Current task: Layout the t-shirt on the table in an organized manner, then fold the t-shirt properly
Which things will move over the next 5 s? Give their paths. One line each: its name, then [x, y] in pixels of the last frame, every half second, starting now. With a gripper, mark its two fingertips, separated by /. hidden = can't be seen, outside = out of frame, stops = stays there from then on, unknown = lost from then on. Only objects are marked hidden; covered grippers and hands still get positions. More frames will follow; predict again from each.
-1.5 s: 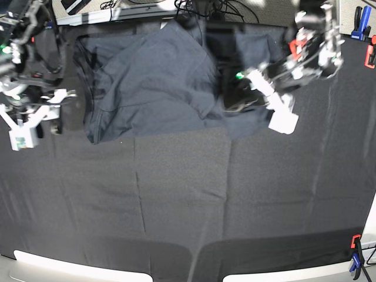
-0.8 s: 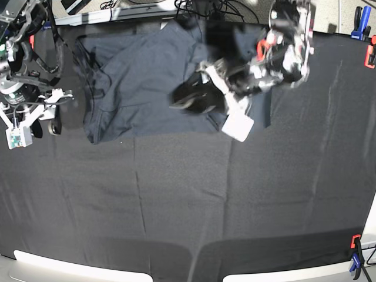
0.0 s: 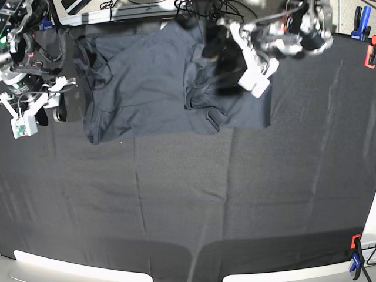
robot's left gripper: [216, 66]/[203, 55] [163, 56]/[150, 42] [179, 106]/[165, 93] [214, 102]/[199, 93] [181, 126]/[167, 115] [212, 134]/[197, 122] [235, 71]/[223, 57] [242, 41]/[232, 25] [249, 64]/[238, 48] [221, 31]/[212, 14] [291, 93]/[277, 81]
robot's right gripper: [62, 122]/[46, 126] [62, 123]/[47, 126] [62, 123]/[47, 126] [66, 125]/[51, 128] [66, 124]/[51, 128] [77, 123]/[62, 129] [82, 121]/[67, 128] [82, 121]/[67, 128] [82, 121]/[67, 128] [82, 121]/[67, 128] [76, 102]/[56, 113]

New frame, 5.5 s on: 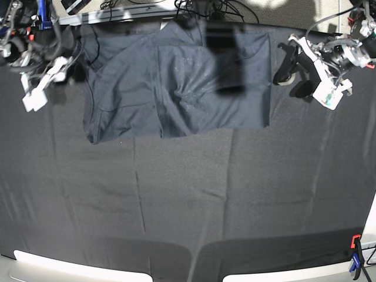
dark navy t-shirt: [173, 82] [175, 82] [179, 83] [170, 83] [183, 89] [205, 84] [219, 81] [229, 83] stops
robot's left gripper: [294, 95]/[279, 83] [294, 95]/[279, 83] [294, 95]/[279, 83] [293, 95]/[279, 83] [293, 95]/[279, 83] [331, 107]/[316, 98] outside/[361, 111] outside/[361, 112] [353, 111]/[338, 105] [256, 66]/[256, 66] [243, 42]/[243, 42]
robot's right gripper: [81, 82]/[66, 85] [106, 84]/[93, 87] [124, 97]/[112, 99] [104, 100]/[103, 100] [138, 120]/[137, 120] [233, 109]/[232, 110] [281, 80]/[273, 91] [307, 69]/[299, 88] [208, 114]/[195, 126] [179, 140]/[179, 141] [205, 143]/[205, 144]

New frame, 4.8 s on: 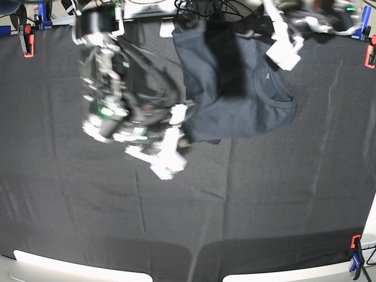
dark navy t-shirt: [232, 83] [232, 84] [244, 113] [251, 88] [247, 86] [243, 85] stops
robot's left gripper: [236, 36]/[236, 36] [247, 53]/[247, 53] [288, 101]/[288, 101] [319, 103]/[319, 103] [317, 88]/[317, 88] [295, 99]/[295, 99] [296, 131]/[296, 131] [318, 95]/[318, 95] [325, 10]/[325, 10] outside outside
robot's right gripper: [198, 146]/[198, 146] [204, 140]/[204, 140] [201, 131]/[201, 132] [217, 66]/[217, 66] [186, 86]/[186, 86] [145, 96]/[144, 96] [125, 91]/[125, 91] [96, 69]/[96, 69] outside outside outside

